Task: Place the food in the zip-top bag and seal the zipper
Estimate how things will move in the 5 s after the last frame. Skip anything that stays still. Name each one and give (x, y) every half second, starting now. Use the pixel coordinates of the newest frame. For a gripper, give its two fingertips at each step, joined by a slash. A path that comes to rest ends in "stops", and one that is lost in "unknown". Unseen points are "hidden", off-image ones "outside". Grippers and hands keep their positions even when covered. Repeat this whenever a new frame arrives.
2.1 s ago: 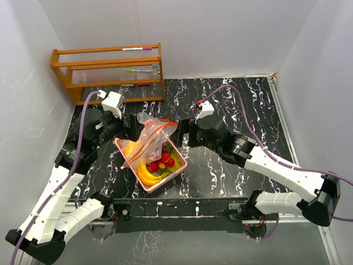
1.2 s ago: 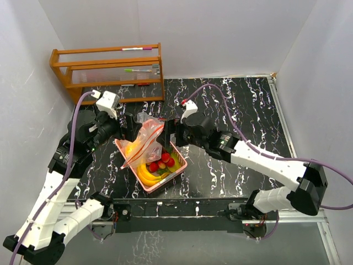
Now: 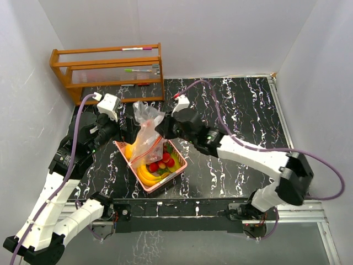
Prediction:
clear zip-top bag with orange zipper: (147, 132) (195, 116) (218, 125) (217, 134) (220, 142) (222, 147) stops
clear zip-top bag with orange zipper: (155, 140) (155, 140) (155, 140) (155, 140) (155, 140) (155, 140) (155, 140) (154, 139) (171, 126) (201, 121) (204, 123)
robot's left gripper: (120, 118)/(140, 126) (119, 117)/(140, 125) (120, 117)/(140, 124) (125, 119)/(144, 126) (129, 120)/(148, 126) (128, 120)/(147, 127) (128, 122)/(147, 129) (128, 122)/(147, 129) (129, 119)/(148, 122) (154, 120)/(163, 114) (169, 114)/(170, 103)
robot's right gripper: (156, 128)/(157, 127) (209, 113)/(210, 114) (221, 134)/(228, 140) (214, 127)/(232, 136) (191, 132)/(208, 132) (170, 129)/(185, 129) (166, 130)/(179, 129) (167, 130)/(169, 130) (184, 108)/(186, 107) (216, 114)/(218, 113) (215, 115)/(217, 114)

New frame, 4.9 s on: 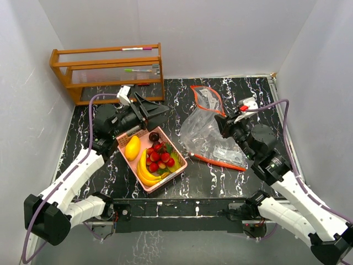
clear zip-top bag with orange zipper: (204, 123) (204, 124) (204, 124) (202, 125) (202, 124) (198, 118) (193, 119) (194, 119) (194, 119) (188, 121) (180, 111)
robot's left gripper: (167, 118)/(168, 107) (186, 117)/(188, 104) (197, 125)/(201, 111) (200, 118)/(202, 107) (202, 113)/(202, 113) (196, 123)/(196, 123) (193, 123)/(193, 123) (193, 126)/(194, 126) (175, 121)/(176, 121) (170, 122)/(171, 122) (166, 115)/(166, 115)
robot's right gripper: (216, 115)/(218, 114) (214, 115)/(216, 114) (212, 115)/(214, 114) (211, 117)/(213, 116) (211, 118)/(214, 117) (210, 121)/(231, 112) (197, 126)/(213, 119) (199, 120)/(203, 119) (223, 125)/(225, 125) (205, 127)/(220, 125) (197, 136)/(208, 129)

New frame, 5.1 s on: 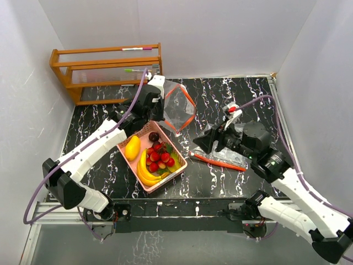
clear zip-top bag with orange zipper: (178, 107) (148, 101) (131, 102) (126, 102) (126, 102) (131, 100) (146, 101) (163, 109) (163, 116) (155, 128) (159, 132)
bunch of red lychees: (160, 157) (160, 157) (160, 157) (160, 157) (160, 156) (166, 148) (179, 139) (182, 133) (174, 125) (175, 117) (175, 113)
robot's left gripper: (162, 111)/(162, 111) (136, 107)/(137, 107) (120, 105)/(121, 105) (120, 109)/(120, 109) (121, 109)/(122, 109) (122, 107)/(123, 107) (140, 104)/(141, 104) (157, 113)/(157, 114) (160, 117)/(160, 117) (161, 125)/(162, 125) (166, 125)/(166, 125)
robot's right gripper: (193, 139)/(204, 132) (170, 155)/(181, 147) (161, 150)/(173, 143) (159, 146)/(163, 144) (159, 147)/(161, 146) (165, 136)/(167, 134) (186, 129)/(188, 127) (191, 125)/(193, 123) (182, 110)/(184, 109) (182, 107)/(185, 106) (183, 104)/(186, 103)

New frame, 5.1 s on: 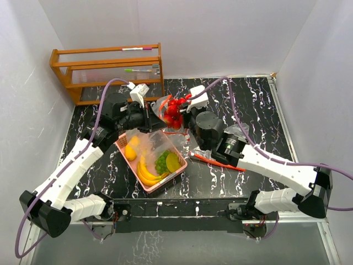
clear zip-top bag with orange zipper: (159, 132) (158, 133) (178, 130) (180, 142) (191, 125) (195, 115) (191, 116) (188, 118) stops
bunch of red lychees: (175, 113) (170, 120) (183, 126) (176, 155) (185, 135) (191, 124) stops
robot's left gripper: (167, 125)/(167, 125) (172, 123)/(173, 123) (174, 128)/(174, 128) (180, 128)/(180, 128) (188, 101)/(188, 101) (187, 121)/(187, 121) (177, 117)/(178, 117) (174, 117)/(174, 117) stops
robot's right gripper: (181, 105)/(184, 104) (169, 116)/(172, 115) (181, 120)/(184, 119) (178, 123)/(195, 116) (192, 111)/(214, 103) (179, 130)/(201, 121) (167, 148)/(181, 141) (159, 158)/(171, 152) (152, 156)/(166, 149) (147, 149)/(161, 143) (149, 145)/(163, 140)

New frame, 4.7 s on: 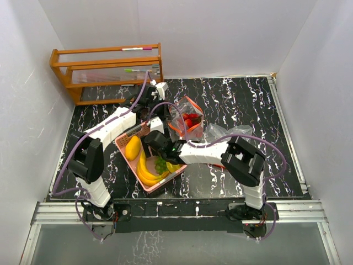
bunch of green grapes: (162, 162) (162, 162) (162, 162) (162, 162) (162, 164) (163, 166) (164, 167) (164, 167) (163, 167) (164, 156) (171, 135)
robot's right gripper: (148, 147)/(162, 142) (149, 144)/(163, 140) (150, 145)/(159, 143) (149, 151)/(164, 144) (152, 154)/(165, 149) (159, 152)/(163, 150) (159, 145)/(162, 143) (158, 159)/(169, 154) (161, 161)/(166, 159) (159, 148)/(163, 146) (169, 130)/(173, 128)

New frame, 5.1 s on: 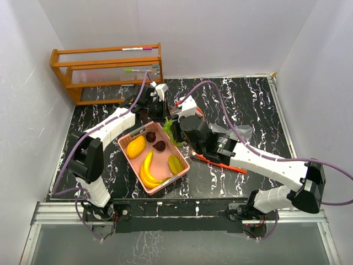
bunch of green grapes: (172, 132) (187, 111) (188, 122) (188, 132) (189, 129) (190, 128) (190, 129) (189, 127) (187, 125) (184, 122) (184, 122)
robot's left gripper: (173, 121)/(173, 121) (173, 121)/(173, 121) (173, 122)/(173, 122) (174, 122)/(174, 122) (174, 122)/(174, 122) (171, 122)/(171, 122) (171, 124)/(171, 124) (172, 121)/(172, 121) (174, 108)/(174, 108) stops
robot's right gripper: (172, 126)/(175, 125) (187, 105)/(191, 104) (182, 113)/(194, 111) (160, 124)/(172, 119) (154, 149)/(166, 143) (149, 141)/(164, 139) (150, 140)/(164, 141) (151, 147)/(165, 145) (148, 146)/(163, 141) (153, 146)/(167, 143) (150, 146)/(164, 145)

